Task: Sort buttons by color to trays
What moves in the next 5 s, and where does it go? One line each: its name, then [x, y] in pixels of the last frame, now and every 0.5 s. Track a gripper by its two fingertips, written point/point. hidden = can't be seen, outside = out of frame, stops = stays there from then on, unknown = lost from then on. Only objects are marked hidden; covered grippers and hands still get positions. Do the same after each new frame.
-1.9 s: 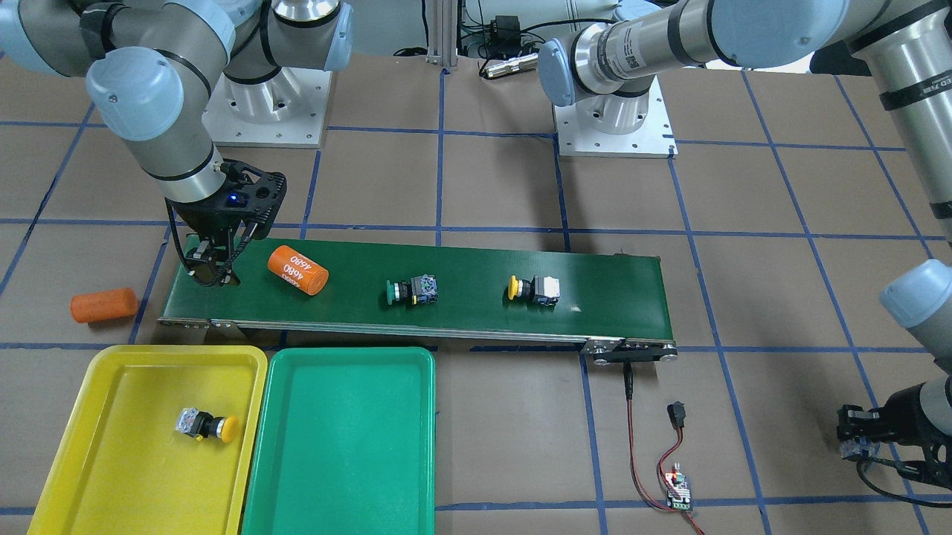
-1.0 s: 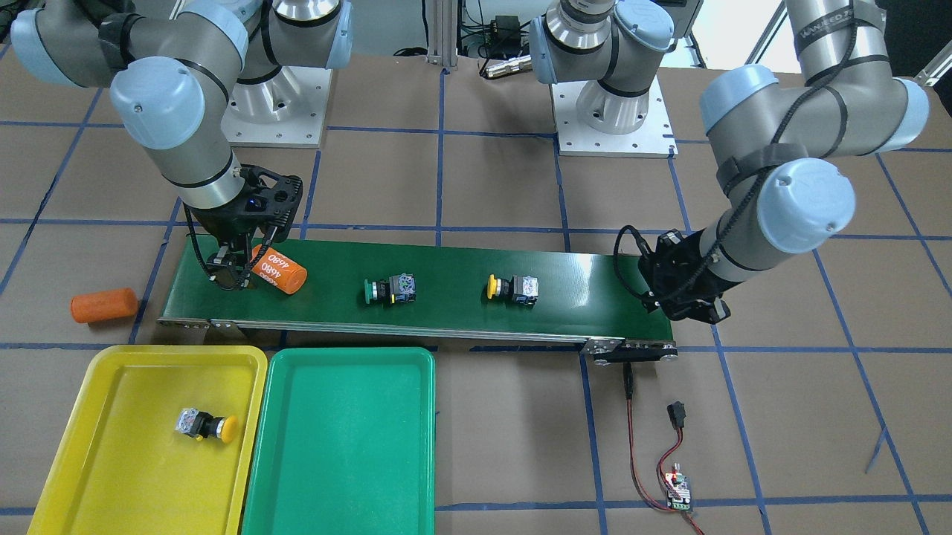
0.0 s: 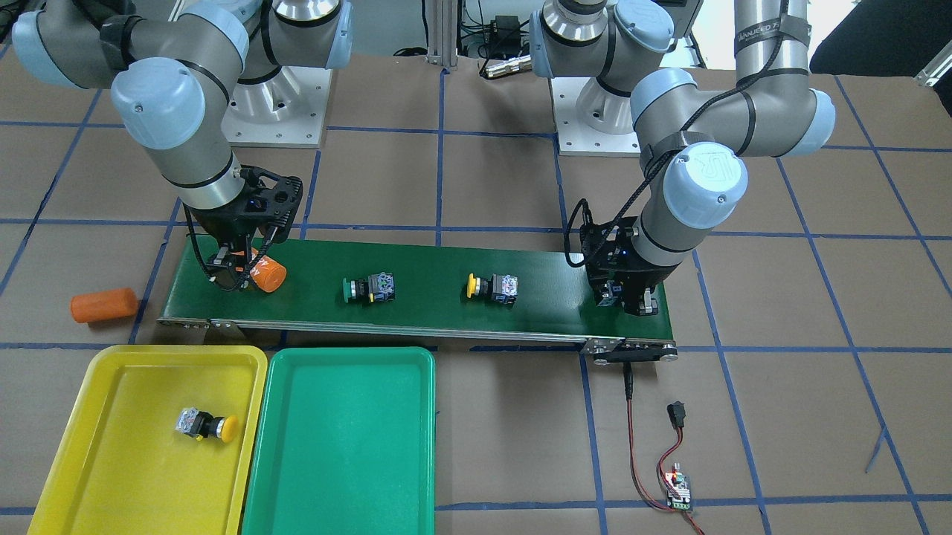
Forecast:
orange cylinder with white print: [256, 267] [245, 266] [234, 265] [225, 265] [217, 264] [207, 263] [197, 262] [186, 262] [174, 263] [159, 258] [141, 246]
green push button: [369, 288] [358, 288] [347, 287] [338, 287] [330, 287] [321, 286] [312, 286] [304, 302] [297, 344] [297, 375] [306, 393]
yellow push button: [492, 288] [482, 288] [472, 287] [463, 287] [455, 287] [445, 286] [435, 286] [425, 285] [415, 284] [405, 284] [395, 283]
green push button: [620, 296] [608, 296] [596, 296] [587, 295] [580, 294] [570, 294] [559, 294] [549, 294] [539, 293] [529, 293] [518, 293]
robot's left gripper: [619, 302]/[615, 284] [631, 308]/[608, 260] [637, 286]/[595, 243] [652, 238]/[593, 211] [641, 215]/[576, 204] [662, 216]/[595, 208] [670, 211]/[601, 203] stops
robot's right gripper: [271, 237]/[252, 286] [272, 238]/[253, 288] [287, 252]/[274, 299] [294, 259]/[284, 306] [297, 262]/[287, 309] [301, 261]/[292, 308] [300, 271]/[295, 303] [296, 286]/[293, 303] [286, 346]/[281, 365] [277, 391]/[270, 410] [282, 381]/[269, 419]

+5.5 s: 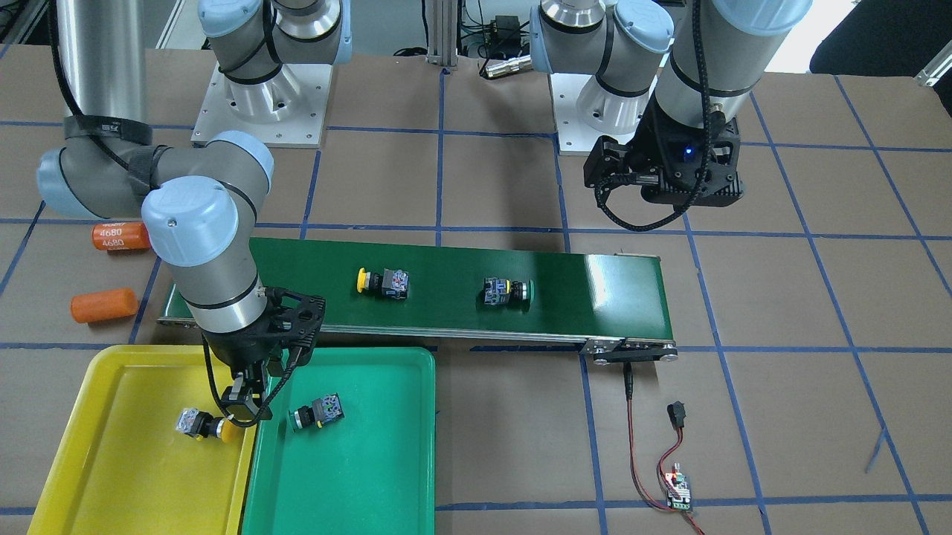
yellow push button: [384, 282] [370, 282] [356, 281] [345, 280] [333, 279] [322, 279] [311, 279] [304, 278] [295, 278] [252, 315] [210, 349]
green push button: [507, 293] [494, 292] [481, 291] [470, 290] [459, 290] [448, 289] [436, 288] [425, 288] [415, 287] [404, 286] [393, 285]
robot's right gripper: [277, 364]/[264, 402] [276, 306]/[264, 341] [284, 263]/[276, 298] [289, 255]/[283, 290] [291, 255]/[285, 290] [292, 256]/[286, 291] [294, 256]/[288, 291] [296, 257]/[290, 290] [293, 265]/[289, 285] [275, 287]/[270, 304] [184, 351]/[174, 371]

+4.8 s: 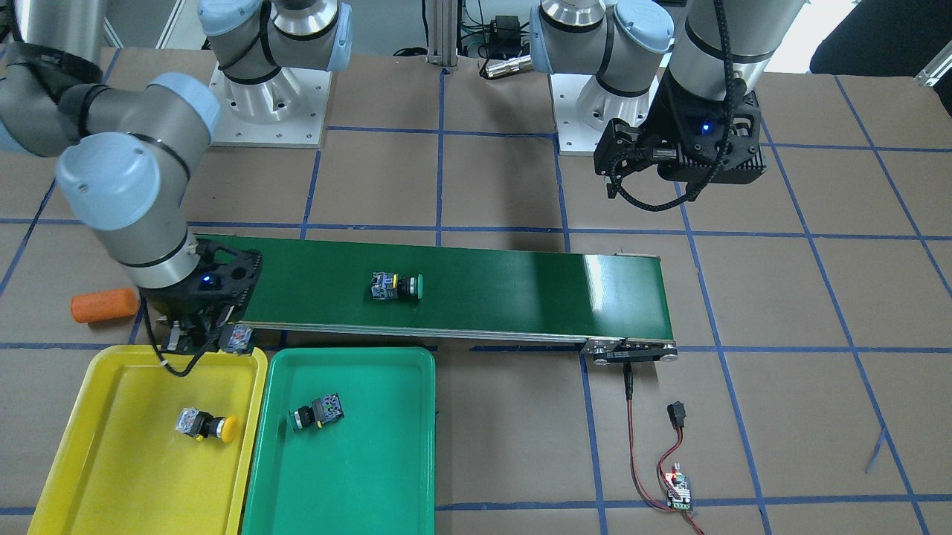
yellow push button: [226, 339] [183, 365] [156, 384] [158, 389] stops
green push button: [397, 285] [386, 285] [377, 285] [369, 284] [359, 284] [346, 283] [334, 282] [324, 282] [313, 281] [305, 284] [297, 288]
robot's right gripper: [221, 328]/[214, 348] [155, 368]/[145, 388] [142, 376]/[135, 397] [140, 376]/[131, 399] [148, 349]/[127, 405] [225, 301]/[214, 354] [267, 268]/[259, 318] [289, 260]/[280, 308] [294, 260]/[285, 307] [296, 263]/[288, 304] [292, 280]/[288, 298]

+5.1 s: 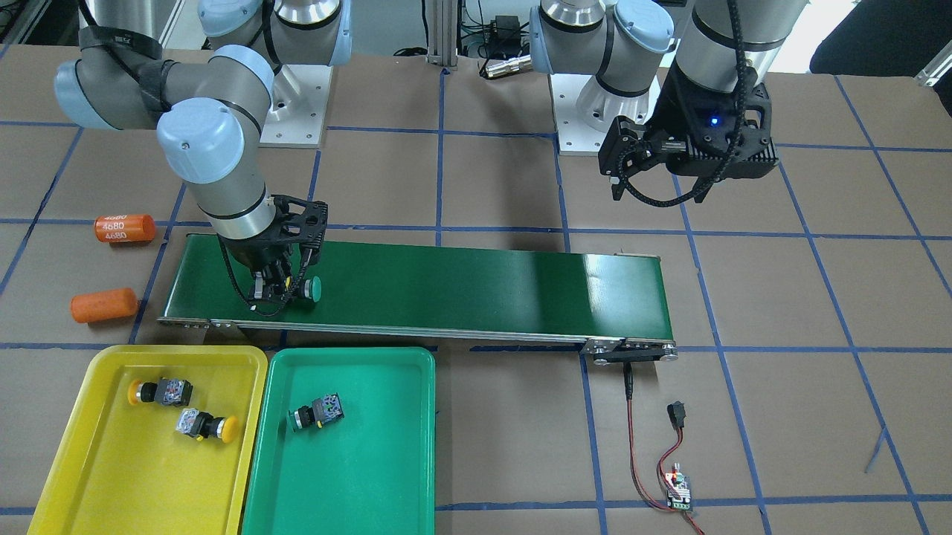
green push button: [296, 288] [321, 328] [345, 368] [359, 393] [370, 415] stops
robot's right gripper: [291, 283]/[287, 301] [287, 339]/[283, 359] [347, 361]/[346, 381] [355, 362]/[353, 389] [346, 353]/[342, 395] [312, 283]/[306, 327] [291, 181]/[284, 225] [298, 174]/[272, 215] [309, 179]/[243, 204] [315, 180]/[236, 184] [315, 180]/[237, 180]

